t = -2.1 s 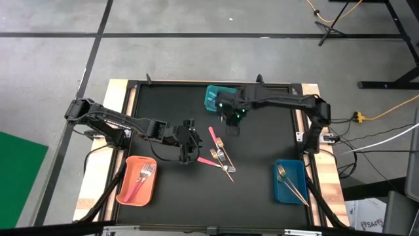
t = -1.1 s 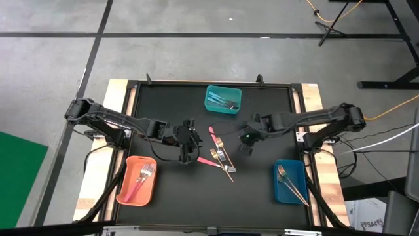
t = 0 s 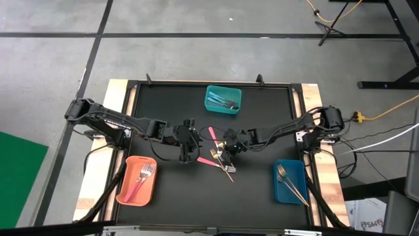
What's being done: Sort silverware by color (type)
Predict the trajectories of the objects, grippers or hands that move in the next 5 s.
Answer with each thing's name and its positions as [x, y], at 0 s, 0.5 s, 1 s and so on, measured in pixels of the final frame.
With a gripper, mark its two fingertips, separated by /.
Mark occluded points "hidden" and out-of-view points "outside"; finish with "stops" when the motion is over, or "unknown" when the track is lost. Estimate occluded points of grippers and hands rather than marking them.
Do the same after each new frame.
gold fork: [225, 152] [225, 152] [225, 152] [225, 152] [228, 153] [231, 153] [238, 151] [248, 160] [261, 174] [279, 186] [290, 188]
right gripper: [221, 151]/[227, 147] [221, 152]/[228, 148] [221, 153]/[228, 149] [223, 153]/[228, 150] [227, 154]/[230, 152] [230, 153]/[232, 151] [236, 152]/[238, 150] [246, 160]/[247, 158] [258, 173]/[260, 171] [276, 185]/[278, 183] [288, 187]/[290, 185]

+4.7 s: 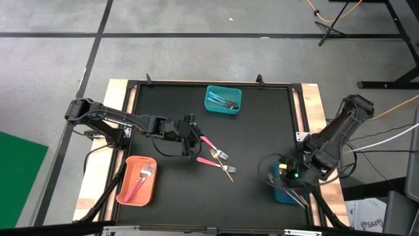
left gripper: [203, 142]/[204, 135] [203, 142]/[204, 135] [203, 142]/[204, 135] [203, 142]/[204, 135] [204, 142]/[205, 135] [206, 140]/[209, 133] [209, 144]/[214, 136] [210, 147]/[217, 139] [209, 149]/[215, 142] stops
right gripper: [283, 189]/[285, 187] [291, 186]/[293, 184] [291, 186]/[294, 184] [289, 185]/[291, 183] [286, 185]/[292, 182] [283, 185]/[291, 181] [281, 182]/[288, 177] [274, 177]/[280, 172] [259, 172]/[264, 165] [251, 171]/[256, 164] [250, 171]/[255, 165]

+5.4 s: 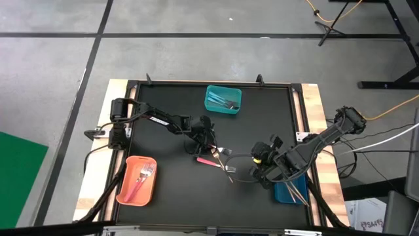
pink-handled fork: [213, 147] [212, 144] [211, 140] [198, 147] [178, 163] [160, 177] [152, 179] [144, 180] [140, 182] stops
left gripper: [211, 147]/[212, 145] [210, 146]/[212, 143] [208, 141]/[209, 139] [195, 149]/[196, 146] [176, 165]/[176, 163] [160, 179]/[158, 176] [152, 181]/[150, 179] [145, 183]/[142, 181] [140, 185]/[138, 183] stops
right gripper: [250, 171]/[255, 165] [250, 171]/[255, 165] [249, 167]/[253, 160] [245, 159]/[249, 153] [240, 152]/[243, 145] [235, 146]/[238, 139] stops

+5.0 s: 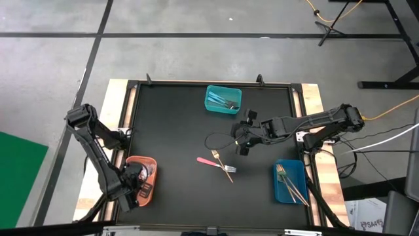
left gripper: [141, 184]/[138, 182] [144, 185]/[136, 180] [148, 182]/[141, 176] [165, 172]/[164, 165] [173, 163]/[171, 156] [174, 161]/[172, 155] stops
right gripper: [234, 146]/[237, 139] [234, 146]/[237, 139] [233, 149]/[236, 142] [227, 155]/[232, 149] [221, 162]/[227, 157] [218, 166]/[226, 162] [219, 168]/[226, 164] [221, 168]/[226, 165] [222, 168]/[225, 166] [224, 166]/[226, 164] [229, 164]/[231, 162]

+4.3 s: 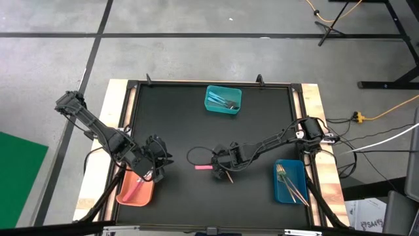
gold fork: [223, 166] [228, 164] [233, 163] [252, 168] [280, 181] [293, 187] hidden hidden [292, 186] hidden hidden
left gripper: [173, 162]/[171, 155] [173, 160]/[172, 153] [174, 158]/[173, 151] [181, 151]/[179, 145] [188, 154]/[188, 146] [192, 151]/[191, 144] [203, 147]/[200, 140] [212, 152]/[209, 145] [220, 157]/[218, 151] [223, 164]/[221, 157] [222, 170]/[218, 163]
right gripper: [223, 167]/[225, 165] [227, 165]/[229, 163] [231, 163]/[233, 161] [249, 168]/[251, 166] [276, 181]/[278, 179] [290, 187]/[292, 185] [290, 187]/[292, 185] [289, 187]/[293, 184] [288, 187]/[294, 184] [285, 185]/[291, 180] [279, 179]/[285, 174]

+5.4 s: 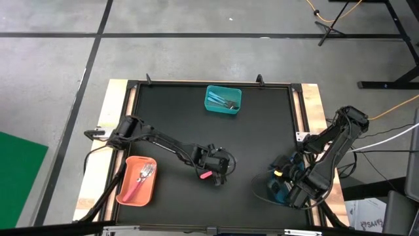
pink-handled fork: [219, 168] [219, 168] [219, 168] [219, 168] [219, 168] [219, 167] [218, 166] [218, 164] [213, 159] [211, 157] [208, 161]
left gripper: [221, 171]/[217, 165] [220, 172]/[216, 166] [220, 171]/[216, 166] [219, 171]/[217, 166] [219, 170]/[217, 167] [218, 169]/[217, 167] [218, 168]/[216, 165] [217, 166]/[216, 164] [214, 161]/[212, 158] [209, 159]/[212, 157] [207, 162]/[209, 160]
right gripper: [269, 171]/[273, 165] [267, 170]/[271, 163] [267, 169]/[271, 163] [266, 169]/[270, 162] [266, 168]/[270, 162] [266, 168]/[270, 162] [266, 168]/[270, 162] [266, 168]/[270, 162] [264, 165]/[268, 160] [263, 162]/[266, 157] [261, 157]/[263, 151]

